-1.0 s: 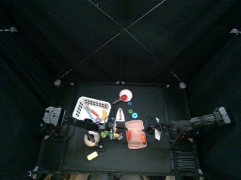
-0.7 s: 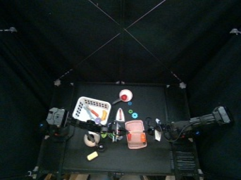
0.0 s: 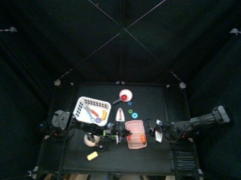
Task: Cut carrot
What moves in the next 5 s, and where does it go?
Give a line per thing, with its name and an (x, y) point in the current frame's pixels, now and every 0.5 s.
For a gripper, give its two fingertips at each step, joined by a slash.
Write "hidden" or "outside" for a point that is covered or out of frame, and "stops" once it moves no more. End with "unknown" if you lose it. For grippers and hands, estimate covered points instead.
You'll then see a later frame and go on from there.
toy knife: (136, 133) (138, 134) (139, 135) (139, 136) (139, 137) (139, 137) (138, 137) (138, 137) stops
robot's left gripper: (131, 132)/(131, 133) (134, 135)/(134, 137) (135, 138)/(135, 139) (136, 140)/(136, 141) stops
robot's right gripper: (147, 134)/(147, 132) (150, 136)/(150, 133) (151, 137)/(151, 134) (151, 139)/(152, 137) (151, 140)/(151, 137) (151, 140)/(151, 137) (150, 140)/(151, 137) (149, 139)/(150, 137) stops

